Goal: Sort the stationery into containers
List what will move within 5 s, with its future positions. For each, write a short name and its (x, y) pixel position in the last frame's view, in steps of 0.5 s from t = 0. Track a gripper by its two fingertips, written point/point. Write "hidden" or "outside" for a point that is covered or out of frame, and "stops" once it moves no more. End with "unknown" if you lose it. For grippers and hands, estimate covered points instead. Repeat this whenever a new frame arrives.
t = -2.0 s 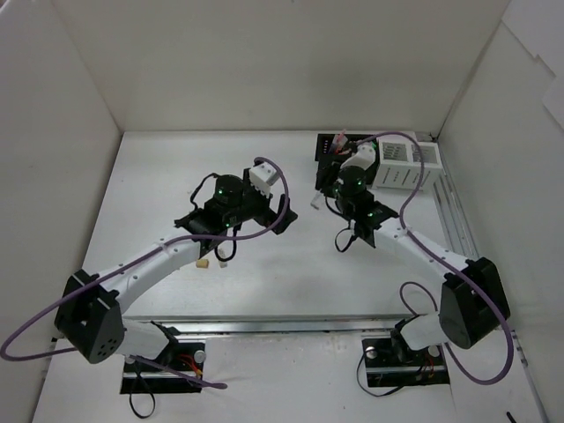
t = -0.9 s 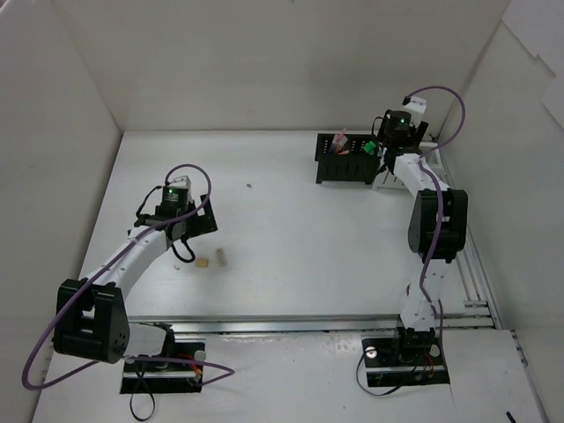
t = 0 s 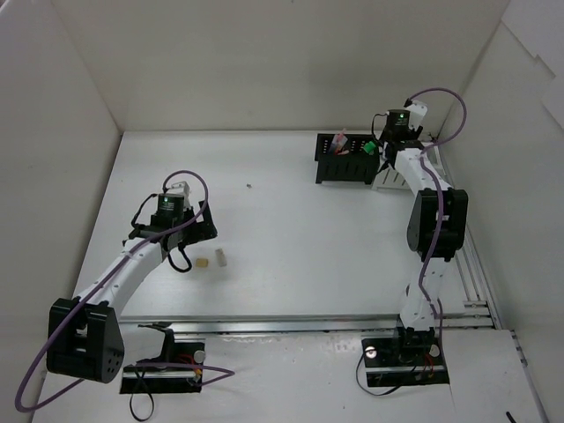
white eraser: (221, 257) (221, 257) (221, 257) (221, 257) (221, 257) (221, 257) (221, 257) hidden hidden (268, 237) (277, 246)
robot's left gripper: (188, 238)/(216, 231) (188, 237)/(215, 230) (191, 235)/(218, 229) (193, 234)/(220, 228) (195, 233)/(222, 227) (197, 229)/(225, 225) (207, 247)/(235, 245) (217, 258)/(235, 256) (230, 253)/(231, 253) (265, 241)/(266, 243) (275, 249)/(276, 251)
robot's right gripper: (390, 139)/(401, 144) (395, 142)/(401, 145) (401, 113)/(408, 116) (395, 133)/(402, 134) (390, 139)/(406, 143) (378, 115)/(409, 122) (360, 167)/(389, 178) (359, 191)/(388, 203) (362, 196)/(391, 208) (304, 219)/(326, 220) (274, 236)/(287, 237)

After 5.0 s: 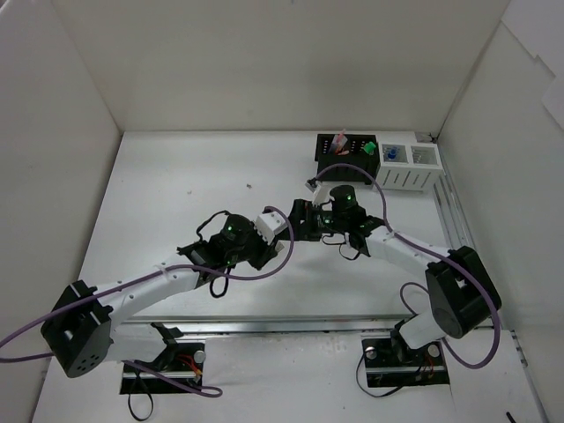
white eraser: (278, 247) hidden (288, 215) (383, 156) hidden hidden hidden hidden hidden hidden hidden
small tan eraser: hidden hidden hidden (202, 263) (202, 263) (202, 263) (202, 263) (202, 262) (207, 258) (238, 231) (259, 205)
robot's left gripper: (275, 249)/(276, 251) (274, 242)/(276, 244) (253, 222)/(277, 238) (169, 243)/(199, 231) (173, 265)/(199, 250) (181, 259)/(204, 247) (186, 275)/(205, 256) (196, 269)/(213, 249) (203, 260)/(204, 259) (236, 231)/(238, 230) (264, 201)/(267, 201)
robot's right gripper: (274, 236)/(287, 237) (275, 239)/(276, 239) (286, 214)/(287, 214) (413, 138)/(414, 139) (429, 146)/(430, 147) (418, 140)/(445, 155) (405, 156)/(433, 171) (410, 172)/(438, 189) (413, 177)/(442, 195) (345, 193)/(370, 196) (291, 233)/(310, 226)

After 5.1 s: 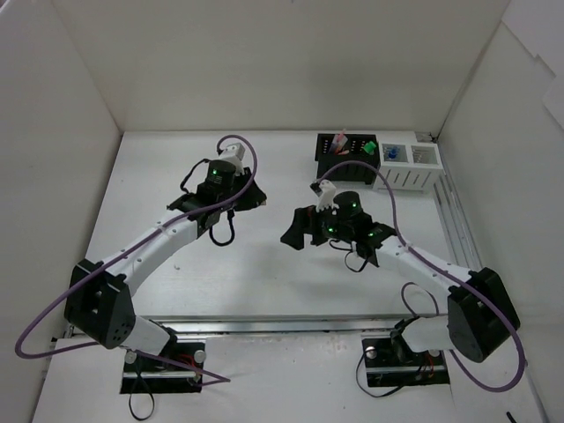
small tan eraser: (262, 202) (260, 211) hidden hidden hidden hidden hidden (424, 160) hidden hidden hidden
robot's left gripper: (261, 197)/(264, 196) (257, 209)/(259, 207) (255, 210)/(257, 208) (255, 209)/(257, 207) (244, 216)/(267, 201) (175, 215)/(198, 196) (147, 234)/(171, 213) (146, 235)/(170, 215) (145, 235)/(170, 215) (144, 245)/(169, 225) (154, 244)/(179, 227)
robot's right gripper: (282, 238)/(302, 231) (262, 224)/(284, 215) (254, 217)/(270, 211) (255, 215)/(256, 214) (264, 209)/(265, 208) (369, 154)/(371, 155) (432, 152)/(434, 153) (423, 157)/(431, 159) (412, 152)/(441, 163) (378, 213)/(409, 222) (391, 215)/(423, 227)

